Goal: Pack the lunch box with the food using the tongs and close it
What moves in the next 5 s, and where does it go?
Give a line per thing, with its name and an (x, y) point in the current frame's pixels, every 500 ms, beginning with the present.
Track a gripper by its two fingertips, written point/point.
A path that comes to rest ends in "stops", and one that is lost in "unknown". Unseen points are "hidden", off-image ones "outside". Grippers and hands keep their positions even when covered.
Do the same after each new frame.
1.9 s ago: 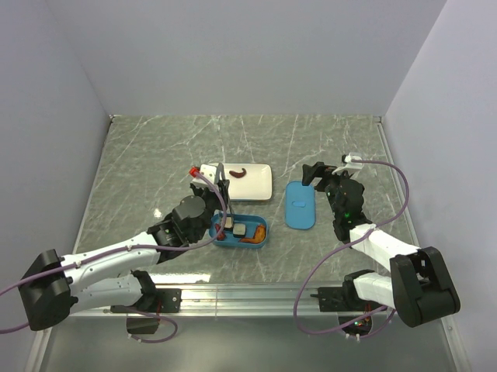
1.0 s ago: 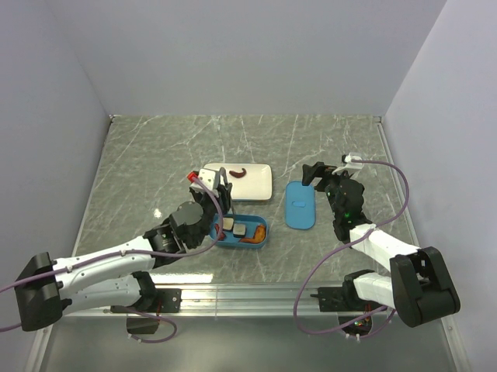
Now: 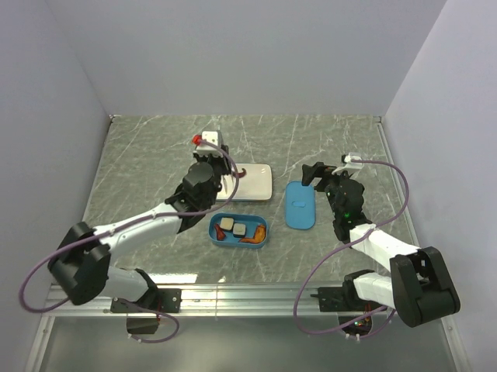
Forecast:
metal tongs: (224, 161) (227, 153) (228, 150) (228, 149) (226, 147) (226, 147) (227, 150) (234, 175) (242, 190) (248, 198) (251, 201)
dark red octopus tentacle: (238, 173) (238, 173) (238, 173) (238, 173) (238, 173) (238, 177) (237, 183) (240, 209) (245, 225) (247, 234) (249, 236)
robot's left gripper: (218, 146)/(227, 146) (225, 133)/(234, 132) (220, 132)/(230, 131) (218, 132)/(228, 131) (216, 133)/(225, 131) (218, 131)/(224, 130) (220, 129)/(226, 129) (230, 154)/(236, 156) (245, 172)/(251, 175) (252, 180)/(257, 183) (254, 180)/(259, 183)

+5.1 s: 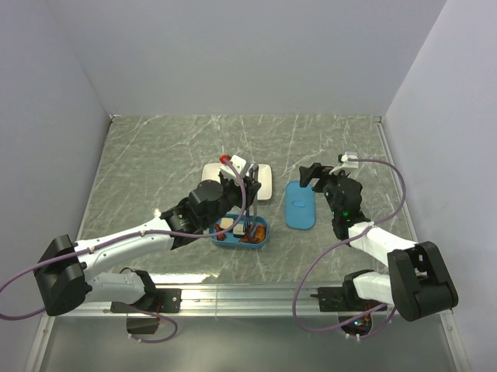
metal tongs: (252, 201) (252, 199) (229, 184) (192, 188) (163, 193) (165, 193) (168, 194) (171, 196) stops
robot's left gripper: (254, 180)/(260, 184) (253, 180)/(261, 184) (224, 168)/(233, 170) (165, 172)/(175, 171) (152, 175)/(160, 173) (157, 168)/(166, 167) (164, 170)/(172, 169) (164, 178)/(174, 177) (158, 180)/(177, 178) (149, 174)/(174, 171) (159, 154)/(186, 148)

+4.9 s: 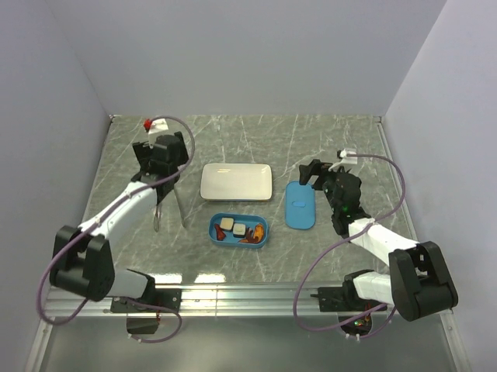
blue lunch box lid: (300, 205) (300, 205) (300, 205) (300, 205) (295, 206) (300, 198) (280, 212) (255, 214) (246, 223) (242, 225) (238, 227)
robot's left gripper: (149, 158)/(176, 151) (177, 144)/(204, 141) (179, 139)/(206, 136) (173, 138)/(200, 135) (170, 140)/(197, 136) (170, 140)/(197, 137) (169, 141)/(196, 137) (180, 140)/(206, 141) (183, 142)/(210, 145) (180, 150)/(206, 152) (178, 156)/(204, 157)
robot's right gripper: (301, 165)/(323, 167) (306, 172)/(327, 179) (303, 191)/(323, 197) (305, 196)/(315, 200) (310, 200)/(310, 200) (318, 188)/(318, 188) (299, 193)/(299, 193) (262, 197)/(262, 197) (247, 204)/(247, 204) (240, 208)/(240, 208) (235, 210)/(235, 210)

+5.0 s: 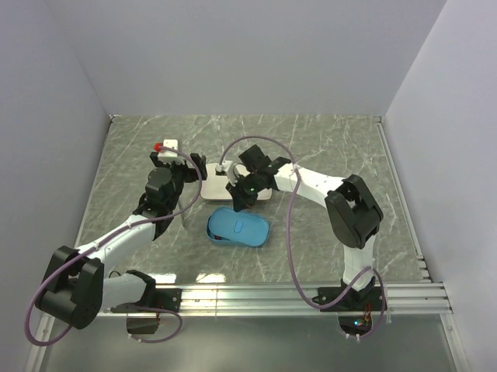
robot's left gripper: (178, 156)/(204, 157) (179, 158)/(205, 160) (182, 161)/(208, 163) (189, 162)/(213, 168) (188, 165)/(213, 170) stops
robot's right gripper: (235, 210)/(235, 210) (231, 213)/(233, 209) (235, 206)/(238, 199) (263, 195)/(271, 192) (266, 217)/(271, 216) (266, 227)/(271, 226) (266, 230)/(270, 230) (267, 227)/(267, 227) (266, 218)/(266, 218) stops

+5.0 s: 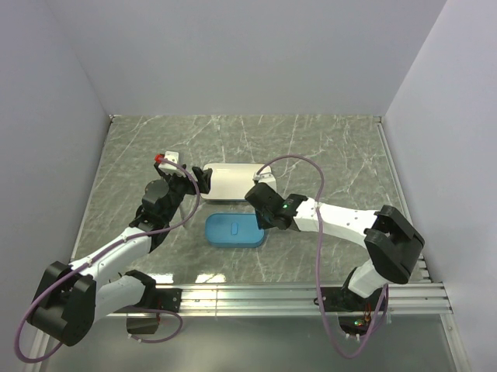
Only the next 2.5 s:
robot's left gripper: (186, 165)/(211, 169) (186, 165)/(211, 169) (186, 165)/(211, 169) (171, 162)/(197, 161) (147, 163)/(172, 156) (145, 164)/(170, 156)
robot's right gripper: (263, 221)/(263, 221) (260, 220)/(273, 216) (270, 190)/(285, 188) (306, 162)/(321, 163) (324, 153)/(339, 155) (322, 154)/(337, 156)

